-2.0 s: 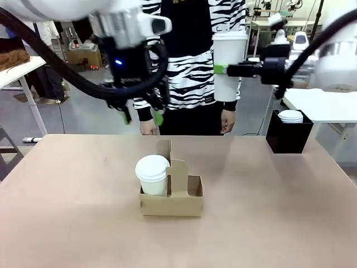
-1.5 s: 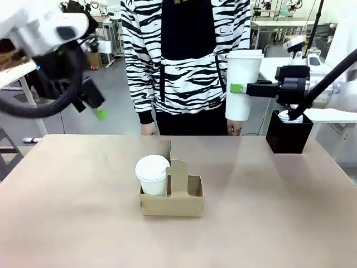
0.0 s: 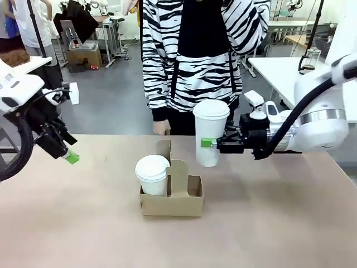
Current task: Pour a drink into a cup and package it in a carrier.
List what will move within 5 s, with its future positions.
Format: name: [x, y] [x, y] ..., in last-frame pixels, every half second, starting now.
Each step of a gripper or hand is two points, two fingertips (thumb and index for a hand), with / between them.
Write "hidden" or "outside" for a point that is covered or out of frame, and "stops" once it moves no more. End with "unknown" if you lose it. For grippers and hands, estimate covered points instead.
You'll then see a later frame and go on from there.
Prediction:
white lidded paper cup: [210, 132] [205, 140] [200, 147] [195, 155] [194, 160] [194, 168] [193, 175] [192, 179] stops
robot's left gripper: [75, 161]/[75, 143] [70, 165]/[74, 145] stops
robot's right gripper: [198, 131]/[201, 142] [185, 138]/[190, 150] [183, 143]/[188, 156] [182, 153]/[189, 165] [180, 157]/[188, 170] [181, 168]/[190, 182] [182, 174]/[194, 190] [184, 171]/[197, 189] [196, 159]/[208, 179] [231, 142]/[234, 161] [287, 119]/[278, 132]

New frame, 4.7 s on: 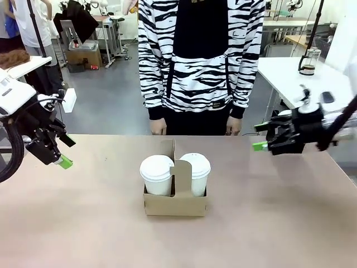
white lidded paper cup: [194, 179] [194, 179] [194, 179] [194, 179] [194, 179] [194, 179] [198, 167] [209, 126] [231, 105] [250, 87] [264, 71]
white lidded paper cup: [158, 181] [158, 181] [158, 181] [158, 181] [158, 181] [158, 180] [163, 168] [187, 133] [233, 112] [255, 92] [275, 76]
brown cardboard cup carrier: [175, 186] [175, 186] [175, 186] [175, 186] [175, 186] [175, 186] [179, 175] [197, 138] [230, 116] [250, 95] [267, 79]
hand on the left: [165, 135]/[160, 138] [164, 135]/[160, 138] [164, 135]/[160, 138] [166, 135]/[161, 138] [176, 125]/[170, 130] [178, 134]/[171, 143] [184, 144]/[178, 148] [208, 103]/[200, 105] [245, 84]/[239, 88] [263, 69]/[259, 71] [282, 54]/[278, 58]
hand on the right: [228, 133]/[232, 135] [228, 133]/[232, 135] [228, 133]/[232, 135] [229, 133]/[233, 135] [230, 133]/[235, 135] [234, 129]/[232, 132] [239, 125]/[236, 129] [243, 125]/[239, 127] outside outside outside
robot's right gripper: [252, 132]/[251, 148] [299, 116]/[288, 127] [310, 122]/[298, 132] stops

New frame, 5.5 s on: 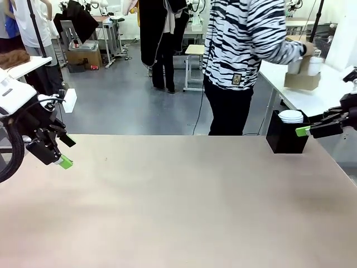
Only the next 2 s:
white lidded paper cup: [296, 70] [309, 67] [314, 65] stops
brown cardboard cup carrier: [302, 74] [315, 69] [319, 66] stops
hand on the left: [314, 51]/[311, 55] [331, 48]/[327, 52] [337, 47]/[333, 50] [281, 87]/[277, 91] [246, 107]/[243, 111]

